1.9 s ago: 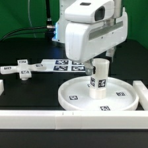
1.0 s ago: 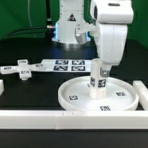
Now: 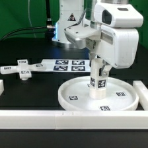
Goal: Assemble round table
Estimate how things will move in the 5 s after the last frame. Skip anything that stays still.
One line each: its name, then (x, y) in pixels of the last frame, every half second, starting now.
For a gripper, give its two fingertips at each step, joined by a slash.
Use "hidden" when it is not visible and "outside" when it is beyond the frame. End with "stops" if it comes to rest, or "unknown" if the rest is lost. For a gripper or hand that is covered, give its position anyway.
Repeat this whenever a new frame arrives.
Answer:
gripper: (103, 75)/(95, 69) (101, 75)/(95, 68) (97, 75)/(98, 68) (93, 74)/(103, 69) (93, 72)/(107, 69) (91, 71)/(108, 71) (91, 70)/(108, 72) (94, 69)/(107, 73) (98, 69)/(105, 75) (93, 68)/(111, 75) (89, 70)/(114, 73)

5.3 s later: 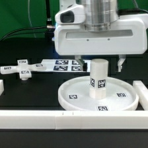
gripper: (87, 71)/(114, 71) (87, 73)/(114, 70) (91, 76)/(112, 69) (95, 79)/(107, 69) (99, 80)/(101, 69) (100, 79)/(100, 71) (99, 78)/(100, 71) (96, 77)/(104, 71) (93, 78)/(108, 70) (83, 58)/(100, 51) (81, 57)/(99, 51)

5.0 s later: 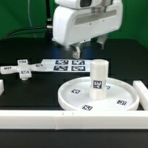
white cross-shaped table base: (24, 69) (24, 69) (24, 69) (24, 69) (24, 69) (24, 69) (24, 69) (24, 69) (24, 69) (24, 69) (27, 67)
gripper: (81, 57)/(99, 51) (46, 58)/(63, 50) (43, 59)/(58, 52) (35, 60)/(48, 53) (23, 60)/(36, 54) (17, 63)/(31, 56) (14, 70)/(28, 62) (15, 71)/(29, 63) (16, 73)/(30, 65) (17, 73)/(28, 66) (19, 73)/(28, 67)

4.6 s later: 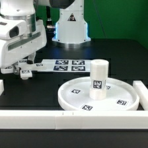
white cross-shaped table base: (24, 69) (28, 67) (56, 51) (70, 45) (81, 40) (89, 41) (96, 42) (100, 45) (99, 49) stops
gripper: (18, 73)/(28, 67) (21, 72)/(30, 66) (48, 54)/(59, 48) (55, 52)/(66, 47) (74, 44)/(85, 38) (80, 45)/(90, 38) (91, 47)/(101, 39) (94, 49)/(104, 43) (93, 54)/(103, 47) (94, 54)/(104, 48) (94, 54)/(104, 48)

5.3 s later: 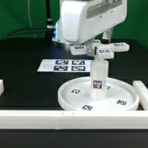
white cross-shaped table base: (100, 50) (101, 50) (102, 50) (100, 54) (99, 57) (99, 58) (99, 58) (100, 58) (101, 58) stops
gripper: (94, 54)/(104, 48) (94, 54)/(104, 48) (96, 54)/(106, 48) (94, 57)/(104, 50) (93, 62)/(103, 55) (93, 62)/(103, 55) (93, 62)/(103, 55) (92, 61)/(106, 56) (91, 60)/(110, 58) (91, 59)/(110, 60) (93, 58)/(109, 61)

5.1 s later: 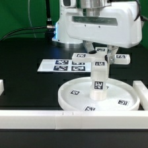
gripper: (94, 59)/(108, 62) (98, 59)/(104, 63) (100, 58)/(101, 64) (103, 48)/(107, 54) (101, 49)/(113, 54) (97, 51)/(120, 52) (93, 51)/(122, 50) (92, 52)/(121, 48) (95, 54)/(116, 48) (98, 57)/(111, 49) (106, 58)/(104, 50)

